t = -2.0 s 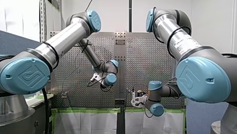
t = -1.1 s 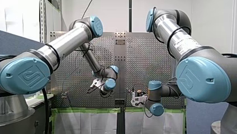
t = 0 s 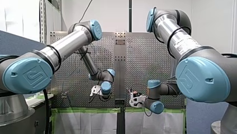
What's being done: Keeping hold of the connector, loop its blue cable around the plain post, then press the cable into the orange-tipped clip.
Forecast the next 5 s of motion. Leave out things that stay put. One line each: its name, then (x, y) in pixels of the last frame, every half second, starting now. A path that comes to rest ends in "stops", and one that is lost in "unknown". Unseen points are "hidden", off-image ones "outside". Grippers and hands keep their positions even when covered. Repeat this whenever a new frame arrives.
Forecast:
robot's left gripper: (106, 97) (110, 100) (114, 102) (117, 100) (118, 97) (118, 97) (117, 94) (117, 94) (118, 93) (118, 94) (120, 94)
robot's right gripper: (136, 96) (140, 96) (142, 96) (142, 96) (142, 96) (141, 96) (141, 96) (140, 96) (140, 96) (140, 96) (143, 95)

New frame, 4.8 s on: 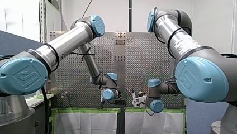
thin blue cable with connector: (104, 98) (104, 97) (106, 96) (106, 95) (107, 94) (108, 94) (108, 93) (108, 92) stops
robot's left gripper: (120, 94) (121, 96) (121, 97) (121, 96) (122, 91) (122, 90) (122, 91) (121, 90) (121, 87) stops
robot's right gripper: (142, 96) (143, 94) (146, 93) (148, 92) (151, 91) (154, 92) (155, 92) (154, 88) (154, 86) stops

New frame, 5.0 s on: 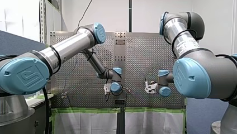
robot's left gripper: (120, 87) (119, 89) (116, 95) (118, 90) (121, 91) (123, 93) (127, 91) (127, 91) (127, 91) (126, 92) (123, 94)
robot's right gripper: (153, 85) (153, 85) (153, 85) (153, 86) (153, 86) (153, 86) (152, 86) (152, 86) (152, 86) (153, 90) (152, 95)

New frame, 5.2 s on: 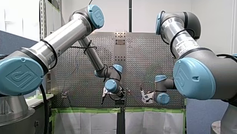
robot's left gripper: (123, 94) (122, 95) (117, 90) (119, 77) (117, 74) (116, 77) (116, 84) (116, 80) (114, 86) (115, 92) (117, 91)
robot's right gripper: (151, 95) (146, 95) (145, 95) (145, 94) (144, 93) (144, 93) (143, 93) stops

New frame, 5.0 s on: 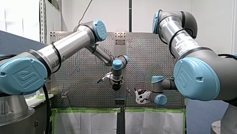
robot's left gripper: (117, 91) (117, 86) (115, 88) (114, 92) (114, 99) (114, 103) (113, 104) (109, 109) (112, 108) (111, 101) (111, 100)

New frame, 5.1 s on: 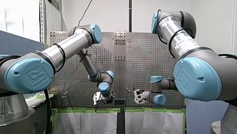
robot's left gripper: (111, 101) (114, 101) (114, 97) (115, 94) (112, 96) (113, 95) (115, 93) (119, 92) (120, 91) stops
robot's right gripper: (140, 93) (139, 93) (139, 93) (141, 93) (142, 93) (143, 93) (146, 92) (148, 91) stops

